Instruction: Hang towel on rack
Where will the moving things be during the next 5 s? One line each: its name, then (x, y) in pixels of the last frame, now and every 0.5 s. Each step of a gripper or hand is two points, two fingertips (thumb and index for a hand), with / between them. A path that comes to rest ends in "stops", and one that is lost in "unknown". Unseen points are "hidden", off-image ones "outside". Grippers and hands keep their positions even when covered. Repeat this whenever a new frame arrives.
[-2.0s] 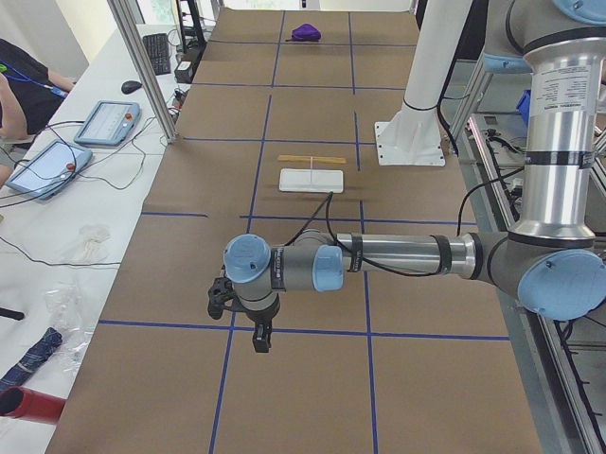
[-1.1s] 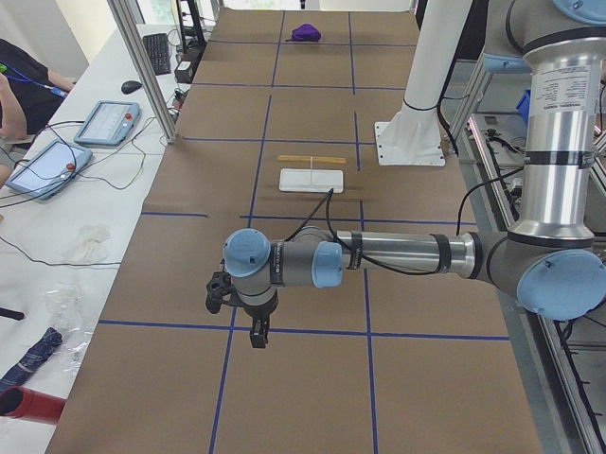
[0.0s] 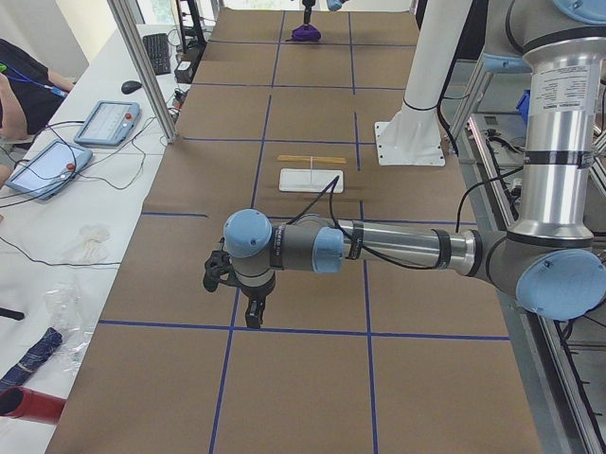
purple towel: (306, 33) (305, 34) (304, 34) (291, 23) (277, 12) (274, 22) (279, 51) (285, 72) (292, 74) (297, 75) (298, 75)
robot's left gripper: (258, 322)/(266, 288) (257, 320)/(265, 286) (256, 318)/(264, 284) (255, 315)/(264, 282) (246, 306)/(257, 273) (217, 262)/(235, 235) (221, 211)/(236, 185) (242, 156)/(248, 129) (274, 113)/(274, 87) (282, 99)/(282, 75) (284, 93)/(284, 72)
robot's right gripper: (307, 37)/(309, 31) (309, 43)/(311, 35) (309, 43)/(310, 38) (302, 29)/(302, 28) (286, 9)/(286, 8) (271, 25)/(271, 24) (277, 52)/(276, 52) (292, 70)/(290, 70) (297, 71)/(295, 71) (300, 72)/(299, 73) (301, 73)/(300, 73)

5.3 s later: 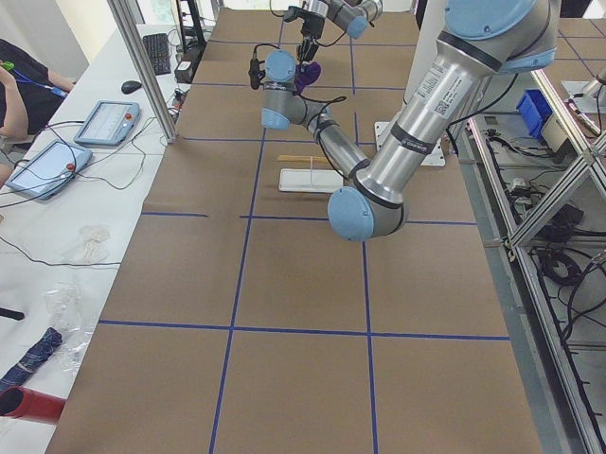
purple towel: (299, 76) (300, 76) (300, 76) (301, 76) (303, 76) (304, 76) (297, 96) (290, 117) (285, 102) (285, 94) (294, 97)
robot's left gripper: (285, 91)/(285, 74) (286, 87)/(286, 72) (288, 85)/(289, 72) (289, 83)/(290, 72) (290, 82)/(290, 72) (291, 78)/(291, 77) (291, 78)/(291, 77) (291, 76)/(291, 75) (289, 61)/(289, 60) (279, 55)/(279, 55) (287, 66)/(287, 65)
robot's right gripper: (301, 73)/(300, 74) (302, 74)/(300, 74) (302, 73)/(301, 74) (303, 73)/(302, 73) (305, 74)/(304, 74) (306, 74)/(304, 74) (307, 73)/(304, 74) (311, 63)/(302, 66) (293, 45)/(291, 43) (287, 37)/(286, 28) (290, 22)/(286, 11)

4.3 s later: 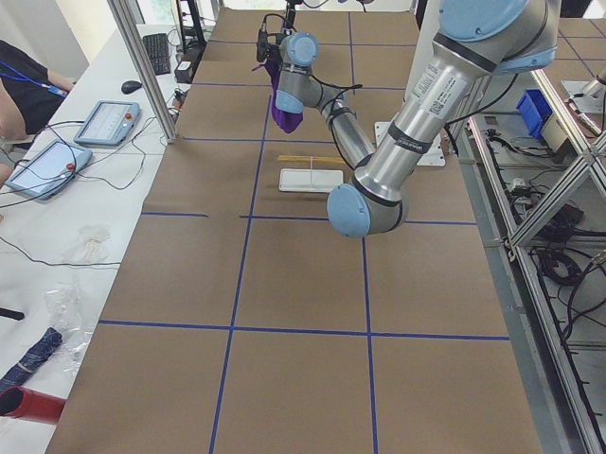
purple towel: (282, 93) (291, 96) (298, 104) (305, 121) (310, 137) (307, 151) (304, 164) (303, 172) stops
robot's left gripper: (279, 53)/(279, 53) (283, 64)/(283, 63) (299, 68)/(299, 68) (308, 88)/(308, 88) (303, 118)/(303, 117) (297, 151)/(297, 150) (291, 174)/(291, 174) (290, 199)/(292, 189) (286, 211)/(293, 191) (267, 243)/(279, 223) (251, 263)/(266, 241)
robot's right gripper: (287, 40)/(286, 33) (289, 29)/(286, 17) (295, 13)/(290, 2) (300, 9)/outside (300, 9)/(297, 1) (300, 10)/(297, 2) stops

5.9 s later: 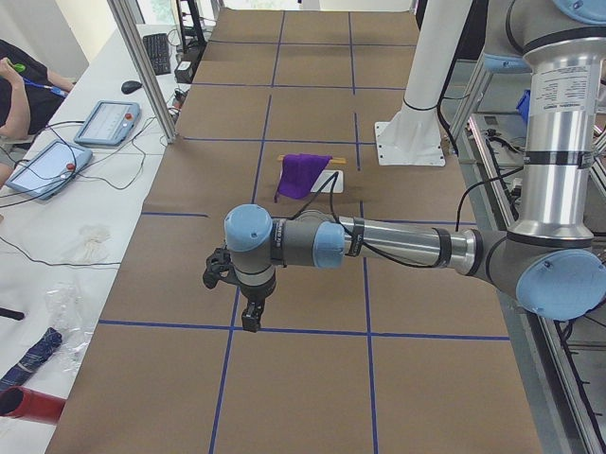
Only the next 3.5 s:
person's hand: (11, 64)/(7, 59) (12, 64)/(7, 59) (14, 65)/(9, 59) (16, 65)/(12, 59) (18, 65)/(14, 60) (21, 66)/(16, 60) (23, 66)/(19, 60) (26, 67)/(22, 61)

